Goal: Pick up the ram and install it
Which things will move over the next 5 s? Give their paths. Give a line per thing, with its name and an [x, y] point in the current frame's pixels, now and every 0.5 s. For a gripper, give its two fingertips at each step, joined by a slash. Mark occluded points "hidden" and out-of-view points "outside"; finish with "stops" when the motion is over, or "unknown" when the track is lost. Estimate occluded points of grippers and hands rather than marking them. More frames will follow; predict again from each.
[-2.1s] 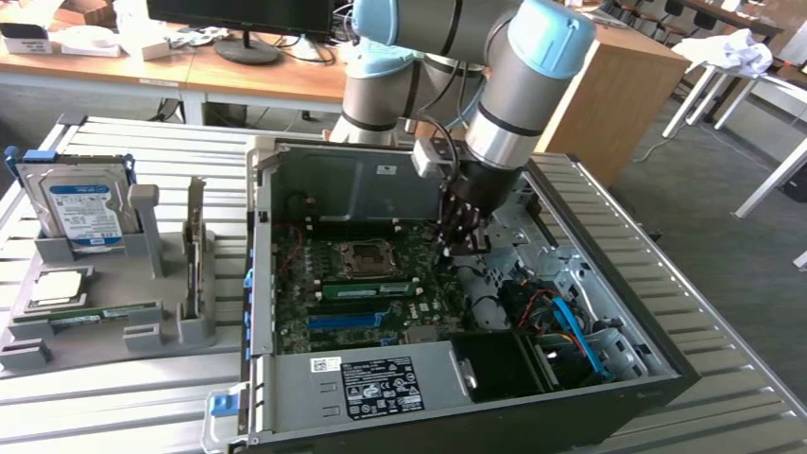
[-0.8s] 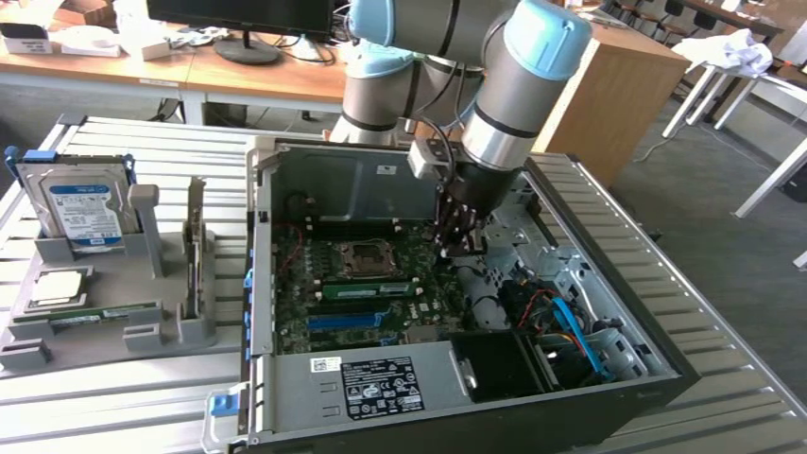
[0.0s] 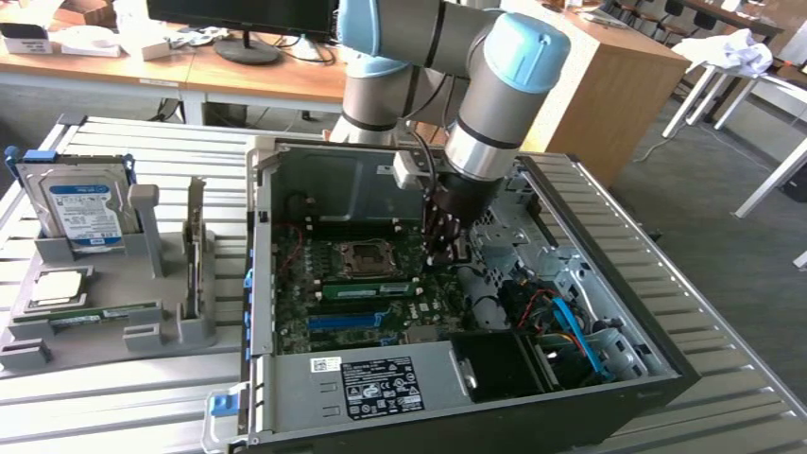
robot gripper: [420, 269]/[422, 274] [414, 272]/[417, 277] [411, 274]/[413, 279] [409, 277]/[412, 282] [409, 279]/[411, 284] [409, 280]/[411, 286] [409, 279]/[411, 284] [409, 275]/[411, 280] [394, 276]/[396, 281] [379, 276]/[381, 281] [364, 277]/[366, 282]

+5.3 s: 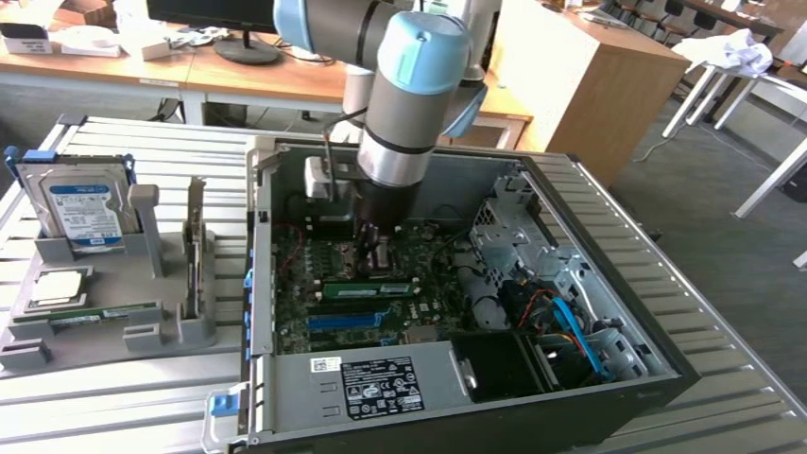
robot gripper: [356, 277]/[357, 282] [349, 277]/[350, 282] [342, 276]/[343, 281] [338, 278]/[340, 283] [336, 279]/[337, 284] stops

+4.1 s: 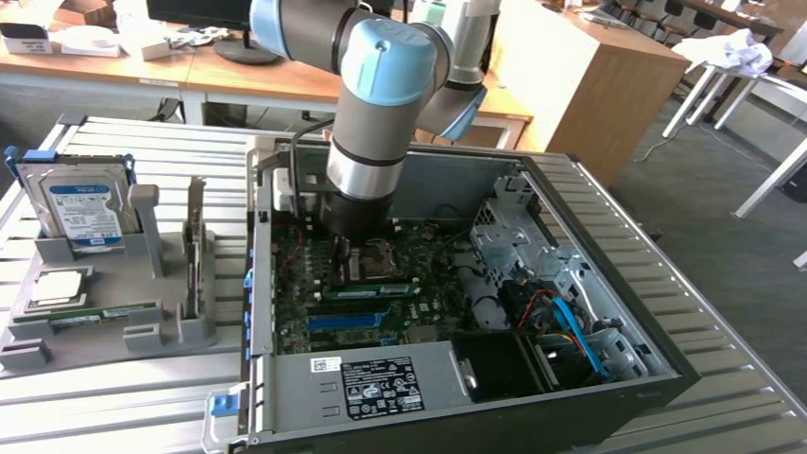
robot gripper: [333, 281]/[334, 286] [333, 282]/[335, 287] [334, 283]/[335, 288] [334, 284]/[335, 289] [334, 282]/[336, 287] [339, 277]/[340, 282] [349, 278]/[350, 283] [352, 279]/[354, 284] [355, 278]/[356, 283] [360, 274]/[361, 279] [368, 273]/[369, 278]

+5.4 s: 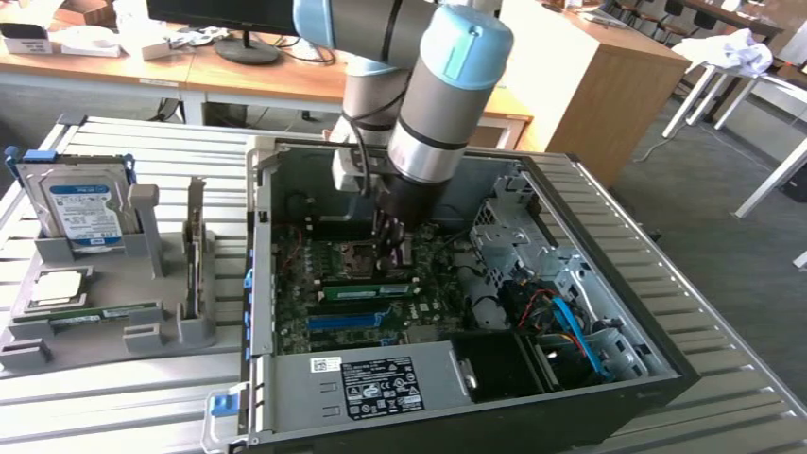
robot gripper: [375, 272]/[376, 277] [382, 272]/[383, 277] [388, 270]/[390, 276] [393, 266]/[394, 271] [396, 261]/[397, 266] [399, 254]/[401, 259] [402, 244]/[404, 249] [405, 234]/[408, 239] [410, 227]/[412, 232] [418, 226]/[422, 231] [427, 226]/[431, 231]

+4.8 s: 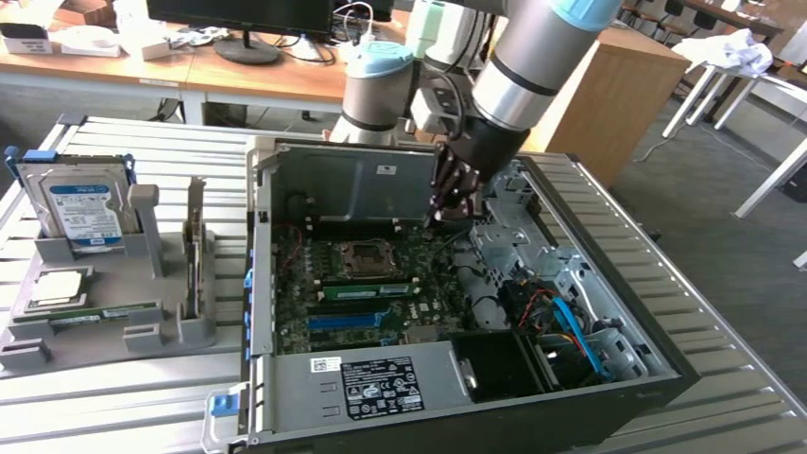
robot gripper: [424, 226]/[427, 231] [433, 226]/[437, 231] [440, 226]/[443, 231] [441, 226]/[445, 231] [441, 226]/[445, 231] [441, 226]/[445, 231] [441, 226]/[445, 231] [442, 226]/[446, 231] [443, 227]/[448, 232] stops

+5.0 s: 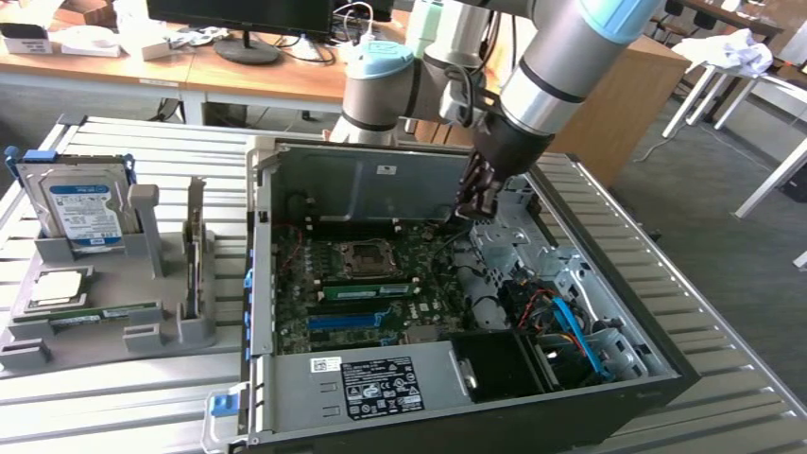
robot gripper: [446, 230]/[453, 233] [449, 230]/[455, 233] [451, 231]/[457, 233] [453, 231]/[460, 233] [456, 231]/[462, 233] [458, 231]/[464, 233] [460, 230]/[466, 232] [462, 230]/[468, 231] stops

